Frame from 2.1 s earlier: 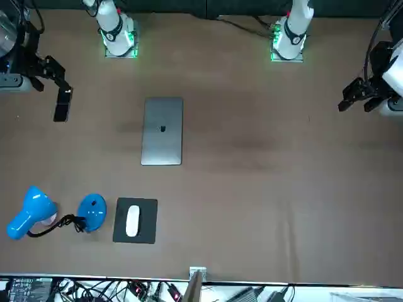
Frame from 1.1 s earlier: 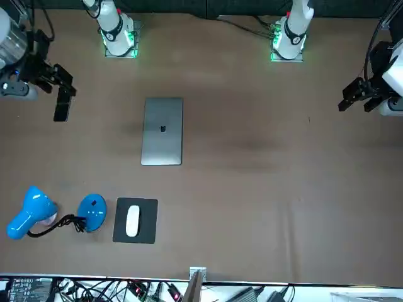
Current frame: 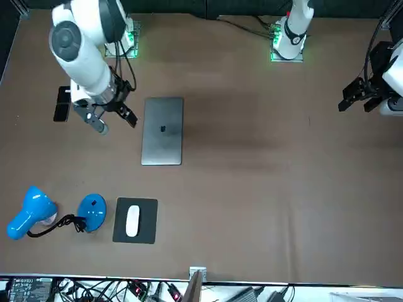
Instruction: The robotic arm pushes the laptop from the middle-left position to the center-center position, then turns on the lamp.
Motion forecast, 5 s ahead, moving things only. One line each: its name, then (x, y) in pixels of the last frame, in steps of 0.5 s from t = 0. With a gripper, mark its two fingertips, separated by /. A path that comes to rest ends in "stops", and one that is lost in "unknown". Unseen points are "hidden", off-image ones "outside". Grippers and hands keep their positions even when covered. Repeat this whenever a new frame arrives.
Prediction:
closed silver laptop: (162, 131) (162, 131) (162, 131) (162, 131) (162, 131) (162, 131) (162, 131) (155, 131) (145, 130) (135, 130) (126, 130)
left gripper: (135, 126)/(132, 125) (159, 137)/(157, 137) (178, 145)/(175, 145) (181, 150)/(179, 150) (188, 146)/(185, 146) (187, 148)/(184, 148) (184, 150)/(181, 150) (175, 149)/(172, 149) (164, 148)/(161, 148) (154, 149)/(151, 149) (144, 149)/(141, 149)

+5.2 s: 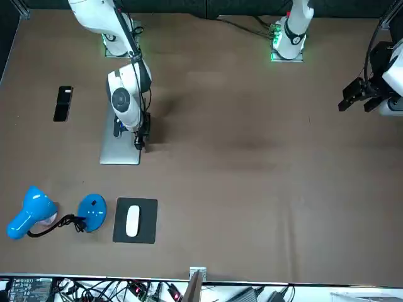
left gripper: (141, 149)/(138, 149) (137, 148)/(133, 148) (134, 150)/(131, 150) (132, 160)/(129, 161) (127, 175)/(124, 176) (119, 186)/(116, 187) (109, 193)/(106, 193) (102, 198)/(99, 199) (98, 202)/(96, 202) stops

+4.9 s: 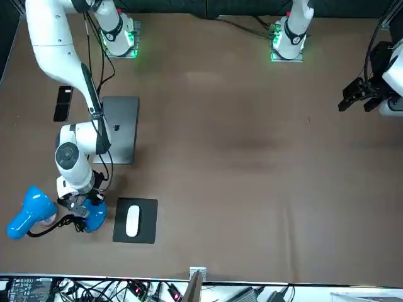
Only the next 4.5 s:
left gripper: (96, 203)/(94, 204) (96, 203)/(94, 204) (97, 204)/(94, 205) (97, 206)/(94, 207) (104, 204)/(101, 204) (106, 193)/(102, 194) (94, 171)/(86, 171) (82, 149)/(71, 148) (71, 122)/(52, 123) (64, 104)/(39, 106)

